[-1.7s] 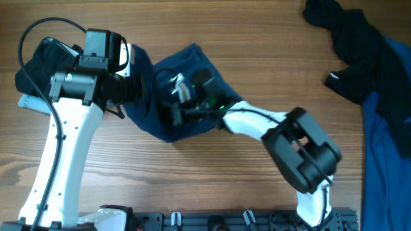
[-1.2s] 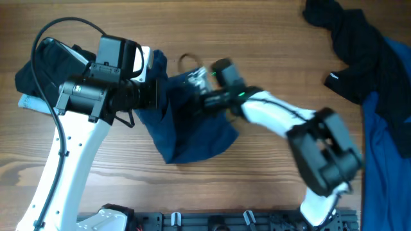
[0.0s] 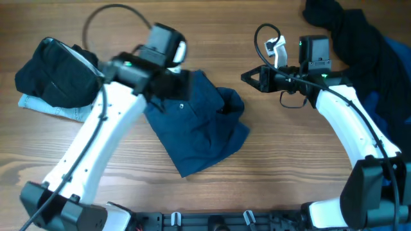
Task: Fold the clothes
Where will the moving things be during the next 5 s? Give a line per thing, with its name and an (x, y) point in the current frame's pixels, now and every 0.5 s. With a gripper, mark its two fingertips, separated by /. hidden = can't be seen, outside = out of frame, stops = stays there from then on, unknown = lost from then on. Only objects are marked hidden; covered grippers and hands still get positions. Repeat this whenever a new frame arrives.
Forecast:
dark blue shorts: (199, 122) (199, 122) (199, 122) (199, 122) (173, 110) (106, 82) (68, 72) (71, 71) (72, 71) (70, 72) (68, 71)
robot's left gripper: (175, 87)/(186, 89) (168, 123)/(170, 123) (150, 123)/(161, 119) (154, 146)/(174, 128) (174, 126)/(174, 126) (124, 56)/(125, 56) (30, 98)/(41, 83) (9, 75)/(15, 62) (53, 57)/(53, 57) (57, 76)/(58, 75) (56, 50)/(86, 42)
robot's right gripper: (242, 78)/(245, 77) (242, 130)/(245, 130) (250, 110)/(252, 110) (233, 113)/(234, 112) (228, 112)/(230, 111) (228, 112)/(230, 111) (232, 120)/(233, 120) (232, 120)/(233, 120) (229, 114)/(231, 114) (228, 118)/(230, 118) (239, 92)/(243, 90)

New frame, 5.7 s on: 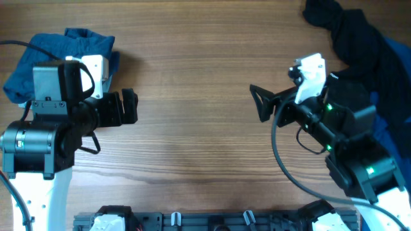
robot's left gripper: (96, 100)/(136, 99) (96, 100)/(136, 99) (95, 100)/(135, 99) (95, 100)/(135, 99) (95, 100)/(135, 99) (95, 100)/(135, 99) (85, 78)/(129, 79) (109, 107)/(146, 113) (114, 119)/(148, 124) (117, 121)/(150, 125) (117, 121)/(150, 125)
robot's right gripper: (252, 86)/(288, 73) (251, 78)/(286, 66) (281, 113)/(317, 108) (297, 122)/(330, 126) (303, 114)/(327, 123) stops

